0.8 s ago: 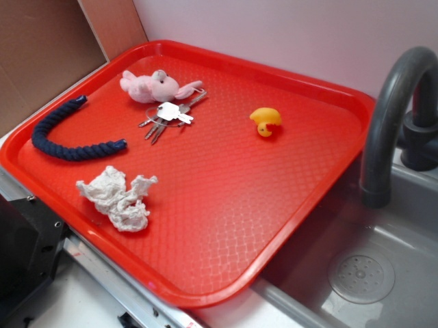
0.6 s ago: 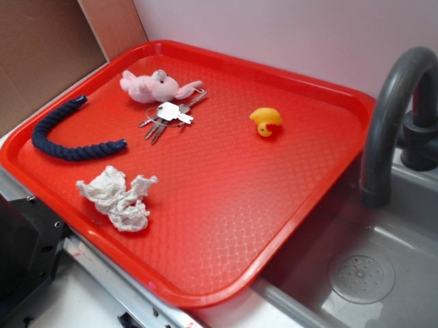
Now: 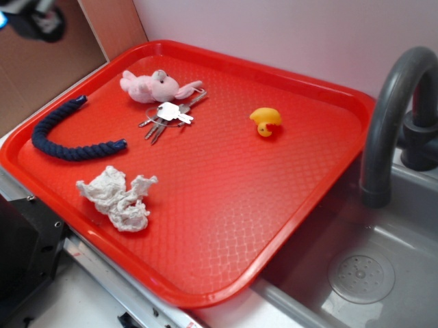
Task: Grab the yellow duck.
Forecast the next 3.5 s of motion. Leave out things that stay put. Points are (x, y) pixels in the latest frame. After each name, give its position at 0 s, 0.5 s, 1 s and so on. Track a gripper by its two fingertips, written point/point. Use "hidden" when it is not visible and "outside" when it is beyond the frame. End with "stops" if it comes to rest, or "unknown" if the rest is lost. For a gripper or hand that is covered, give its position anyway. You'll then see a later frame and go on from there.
yellow rubber duck: (266, 121) (266, 121) (266, 121) (266, 121) (264, 118) (263, 115) (262, 113) hidden
robot's right gripper: (13, 28)/(58, 35) (116, 54)/(171, 59) (211, 99)/(264, 103) (243, 115)/(294, 123) (261, 128)/(304, 137) (269, 130)/(300, 137) (224, 84)/(252, 90) (125, 42)/(150, 41)

